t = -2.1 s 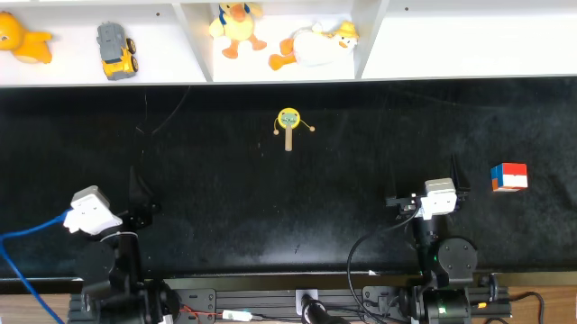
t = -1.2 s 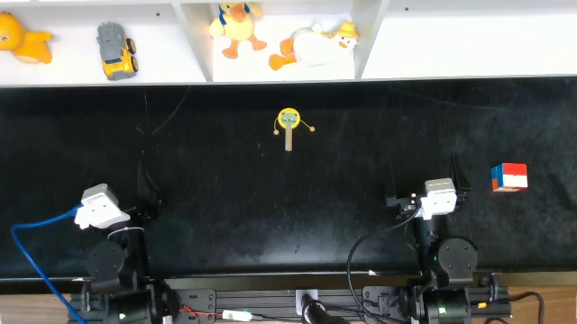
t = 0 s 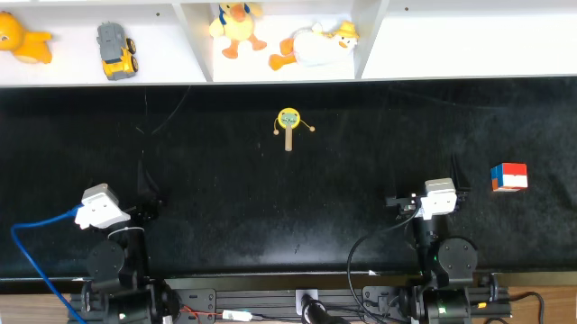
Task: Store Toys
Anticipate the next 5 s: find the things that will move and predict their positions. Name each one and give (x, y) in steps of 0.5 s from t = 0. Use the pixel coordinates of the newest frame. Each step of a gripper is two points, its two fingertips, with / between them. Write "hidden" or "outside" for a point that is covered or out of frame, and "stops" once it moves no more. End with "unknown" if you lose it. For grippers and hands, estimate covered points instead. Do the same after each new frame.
robot's right gripper: (391, 165)/(443, 158) (391, 165)/(443, 158) (391, 165)/(443, 158) (391, 165)/(443, 158) (393, 161)/(435, 162) (391, 161)/(422, 164) (365, 173)/(398, 168) (331, 155)/(371, 145) (291, 151)/(327, 139) (278, 153)/(311, 147) (275, 142)/(299, 139)

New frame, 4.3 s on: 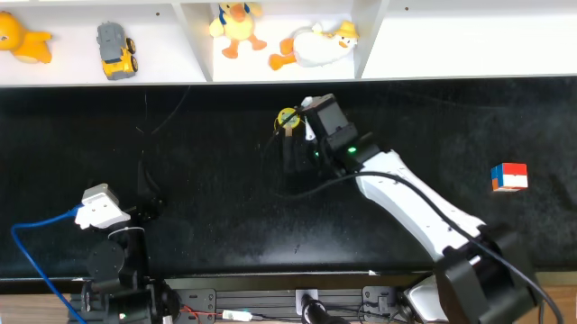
yellow rattle drum with wooden handle: (290, 126) (290, 126) (290, 126) (289, 126) (288, 126) (288, 126) (288, 126) (286, 123) (281, 116) hidden (372, 131)
robot's right gripper: (281, 154)/(316, 145) (278, 145)/(305, 142) (278, 140)/(295, 138) (286, 144)/(298, 142) (288, 144)/(297, 142) (291, 143)/(295, 142) (294, 143)/(294, 143) (291, 146)/(291, 146) (283, 129)/(283, 129) (306, 146)/(306, 146) (348, 156)/(348, 156)

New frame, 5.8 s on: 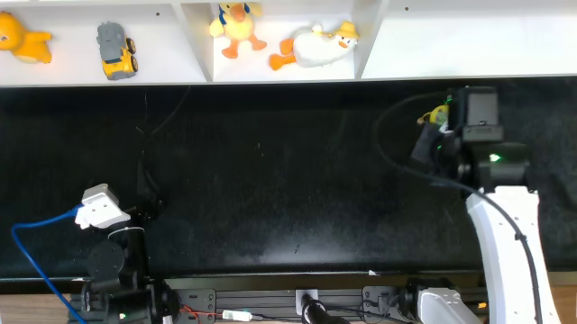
yellow rattle drum with wooden handle: (442, 124) (436, 112) (435, 93) (430, 76) (430, 59) (428, 48) (425, 44) stops
robot's right gripper: (432, 146)/(432, 146) (428, 132)/(428, 132) (433, 108)/(433, 108) (425, 94)/(425, 94) (428, 79)/(428, 79) (427, 64)/(427, 64) (417, 62)/(438, 61) (413, 66)/(446, 65) (406, 89)/(451, 90) (383, 110)/(432, 109) (421, 165)/(480, 176)

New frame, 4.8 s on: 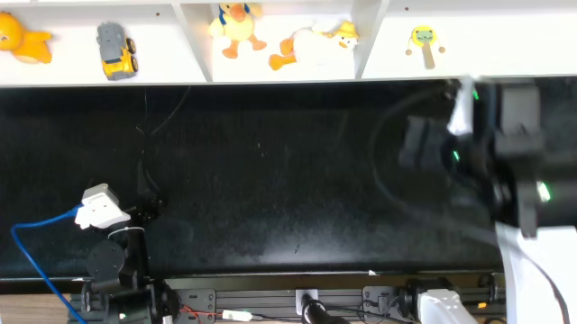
robot's right gripper: (405, 140)/(461, 145) (442, 188)/(505, 205) (443, 142)/(505, 157) (493, 120)/(544, 140) (523, 140)/(565, 166) (503, 154)/(540, 178) (479, 154)/(521, 168) (480, 164)/(515, 173) (485, 167)/(512, 174) (490, 169)/(510, 174) (492, 169)/(509, 174)

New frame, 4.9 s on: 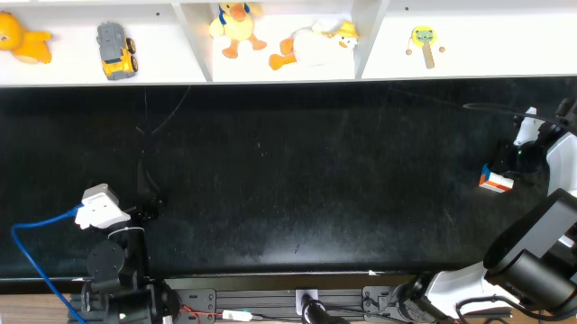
multicoloured puzzle cube: (498, 177) (503, 170) (507, 145) (510, 107) hidden hidden (537, 52) (537, 49) (529, 49) (519, 50) (511, 50)
robot's right gripper: (492, 169)/(509, 174) (492, 169)/(508, 174) (512, 129)/(530, 133) (499, 98)/(518, 100) (533, 64)/(555, 66) (523, 70)/(544, 72) (531, 53)/(552, 54) (529, 48)/(550, 48) (521, 53)/(541, 53) (518, 46)/(536, 46) (509, 50)/(526, 51)

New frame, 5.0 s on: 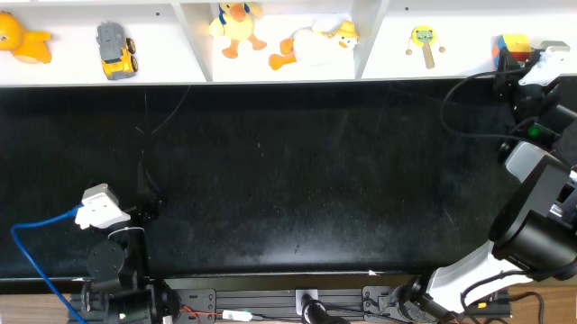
multicoloured puzzle cube: (511, 50) (517, 46) (521, 42) stops
robot's right gripper: (509, 50)/(526, 51) (516, 46)/(533, 47) (519, 43)/(536, 44) (500, 50)/(537, 54) (489, 60)/(530, 66) (486, 77)/(534, 85) (433, 114)/(488, 109) (392, 150)/(442, 131) (391, 143)/(439, 139) (395, 120)/(446, 112) (372, 123)/(425, 106)

